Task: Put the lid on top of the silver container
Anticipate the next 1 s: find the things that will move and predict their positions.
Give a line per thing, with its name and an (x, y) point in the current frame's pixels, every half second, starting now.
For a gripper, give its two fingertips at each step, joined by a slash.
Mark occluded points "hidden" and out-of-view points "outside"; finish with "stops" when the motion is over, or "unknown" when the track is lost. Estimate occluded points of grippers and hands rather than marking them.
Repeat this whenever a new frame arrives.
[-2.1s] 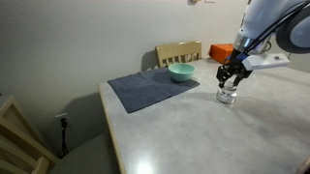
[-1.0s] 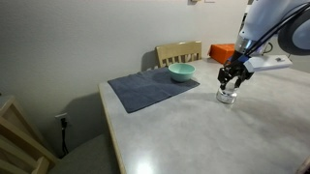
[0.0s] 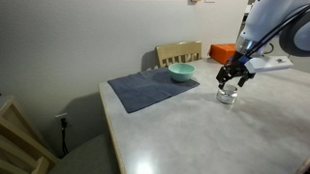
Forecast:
black robot gripper: (220, 88)/(240, 86) (225, 90)/(245, 87) (230, 93)/(251, 88)

